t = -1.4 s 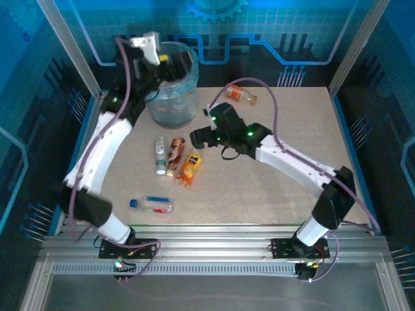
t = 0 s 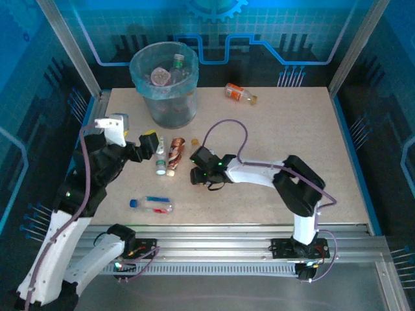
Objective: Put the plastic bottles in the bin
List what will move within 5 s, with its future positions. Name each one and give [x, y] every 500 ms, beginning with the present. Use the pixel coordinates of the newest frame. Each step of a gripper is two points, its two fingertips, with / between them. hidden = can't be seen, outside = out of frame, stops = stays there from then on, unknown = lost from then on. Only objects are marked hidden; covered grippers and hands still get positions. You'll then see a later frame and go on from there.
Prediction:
yellow-label juice bottle: [194, 161] [197, 155] [199, 149] [202, 144] hidden hidden [173, 65] [173, 64] [173, 64] [171, 66] [169, 67]
left gripper: [128, 127]/[154, 133] [145, 122]/[167, 127] [162, 116]/[179, 121] [176, 111]/[190, 116] [172, 89]/[186, 94] [168, 66]/[182, 71] [166, 51]/[180, 57] [167, 54]/[184, 59] [168, 55]/[188, 60] [167, 47]/[189, 53] [166, 39]/[191, 46]
right gripper: [191, 176]/[201, 165] [194, 173]/[207, 160] [197, 170]/[212, 155] [200, 167]/[217, 151] [203, 154]/[221, 138] [206, 141]/[225, 124] [208, 133]/[227, 115] [207, 134]/[225, 115] [207, 133]/[224, 113] [214, 118]/[228, 98] [221, 102]/[232, 83]

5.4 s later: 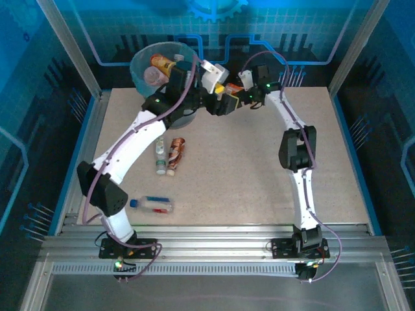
clear bottle with orange label: [240, 94] [238, 96] [240, 96] [239, 92] [237, 93] [236, 92] [240, 88] [236, 92] [225, 102] [213, 112] [175, 78]
left gripper: [220, 87]/[237, 101] [228, 97]/[245, 110] [230, 96]/[247, 108] [231, 97]/[248, 109] [231, 96]/[248, 109] [227, 94]/[245, 106] [216, 88]/[235, 96] [207, 87]/[225, 94] [196, 92]/[211, 97] [185, 97]/[197, 100] [146, 63]/[159, 64]
right gripper: [235, 102]/[241, 86] [235, 109]/[240, 93] [240, 106]/[246, 92] [235, 98]/[243, 87] [231, 98]/[239, 87] [234, 101]/[242, 89] [239, 99]/[249, 87] [236, 104]/[249, 91] [225, 116]/[242, 102] [214, 129]/[234, 112] [203, 117]/[225, 100]

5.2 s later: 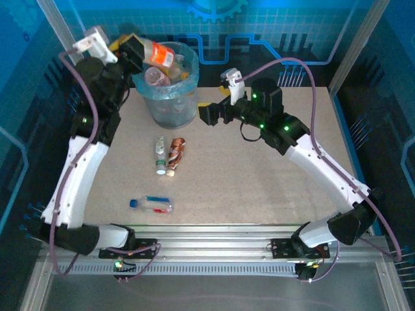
yellow-label juice bottle: [168, 67] [168, 67] [169, 67] [169, 66] [170, 64] [172, 61] stops
clear bottle with orange label: [152, 52] [149, 45] [150, 57] [148, 63] [147, 68] [150, 72] stops
brown coffee bottle: [175, 156] [175, 156] [175, 156] [175, 156] [175, 156] [175, 156] [175, 156] [175, 156] [175, 156] [180, 157] [187, 157]
pinkish clear bottle with red cap: [156, 77] [157, 77] [158, 78] [158, 78] [160, 77] [168, 73] [176, 68] stops
left gripper: [123, 39]/[137, 39] [139, 31]/[152, 32] [143, 49]/[156, 52] [140, 54]/[154, 57] [138, 57]/[154, 60] [138, 55]/[158, 59] [132, 47]/[153, 51] [126, 76]/[150, 79] [133, 120]/[158, 125] [134, 125]/[159, 131] [134, 125]/[159, 130]
right gripper: [198, 106]/[221, 89] [193, 107]/[215, 87] [189, 109]/[207, 84] [189, 109]/[206, 84] [188, 110]/[204, 85] [188, 111]/[202, 86] [181, 114]/[195, 89] [166, 133]/[177, 111] [165, 154]/[174, 136] [172, 159]/[182, 146] [180, 160]/[191, 154]

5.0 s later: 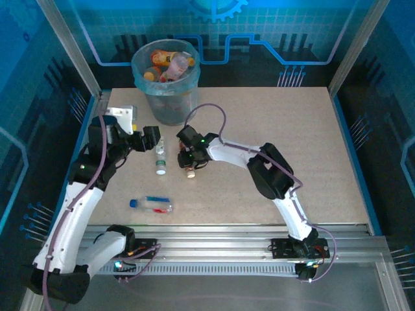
brown coffee bottle: [187, 157] [183, 150] [179, 144] [172, 124] [162, 91] [152, 60] [156, 60] [159, 61] [159, 65] [158, 68] [154, 69]
left gripper: [134, 125]/[159, 130] [147, 122]/[167, 125] [160, 119]/[176, 121] [160, 101]/[174, 103] [151, 69]/[166, 70] [143, 39]/[158, 40] [149, 38]/[164, 39] [154, 38]/[171, 38] [157, 47]/[173, 50] [160, 51]/[177, 54] [152, 44]/[172, 46]
right gripper: [180, 160]/[191, 154] [177, 157]/[191, 148] [174, 153]/[190, 142] [177, 147]/[194, 133] [184, 136]/[202, 119] [190, 126]/[210, 106] [192, 122]/[212, 101] [195, 118]/[215, 96] [194, 118]/[215, 96] [193, 119]/[214, 96] [188, 124]/[208, 101]

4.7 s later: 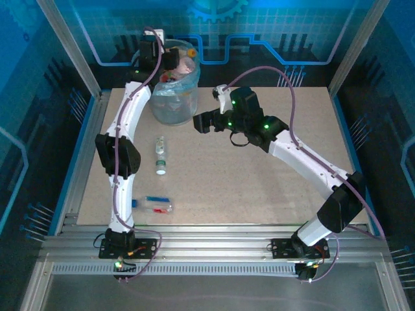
clear bottle with green label: [161, 155] [161, 155] [161, 155] [161, 155] [161, 155] [165, 157] [167, 150] [166, 138] [165, 132] [157, 112] [143, 79]
left gripper: [161, 51]/[178, 54] [146, 39]/[169, 40] [129, 79]/[155, 80] [123, 117]/[149, 119] [120, 129]/[145, 131] [118, 127]/[144, 130] [118, 121]/[144, 122] [125, 112]/[151, 115] [134, 110]/[155, 113] [132, 93]/[149, 93] [122, 62]/[137, 59]
right gripper: [193, 119]/[214, 97] [185, 127]/[204, 104] [161, 144]/[174, 121] [151, 157]/[160, 137] [151, 164]/[163, 147] [161, 166]/[171, 154] [166, 163]/[177, 152] [167, 154]/[181, 142] [167, 149]/[182, 138] [169, 142]/[186, 130] [172, 131]/[192, 116]

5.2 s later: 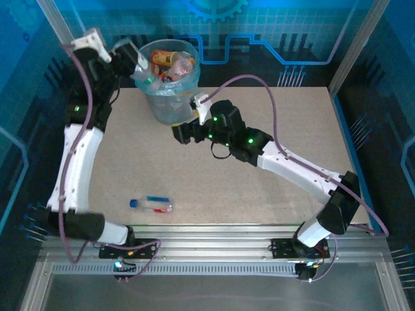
clear bottle with green label: [138, 65] [145, 65] [151, 65] [152, 67] [153, 69] stops
clear bottle with blue cap: [152, 205] [152, 205] [152, 205] [152, 205] [152, 205] [152, 205] [152, 205] [152, 205] [152, 205] [153, 202] [169, 164]
left gripper: [117, 49]/[132, 45] [134, 50]/[149, 50] [148, 52]/[164, 54] [151, 53]/[169, 57] [148, 53]/[167, 57] [143, 49]/[162, 53] [134, 39]/[155, 42] [121, 62]/[143, 64] [107, 94]/[130, 94] [101, 108]/[126, 106] [116, 107]/[141, 106]
right gripper: [173, 127]/[194, 111] [183, 119]/[204, 104] [189, 113]/[211, 97] [187, 114]/[206, 93] [183, 115]/[201, 94] [177, 122]/[194, 100] [166, 136]/[182, 117] [163, 166]/[172, 148] [161, 201]/[163, 183] [161, 209]/[162, 194] [175, 175]/[182, 160]

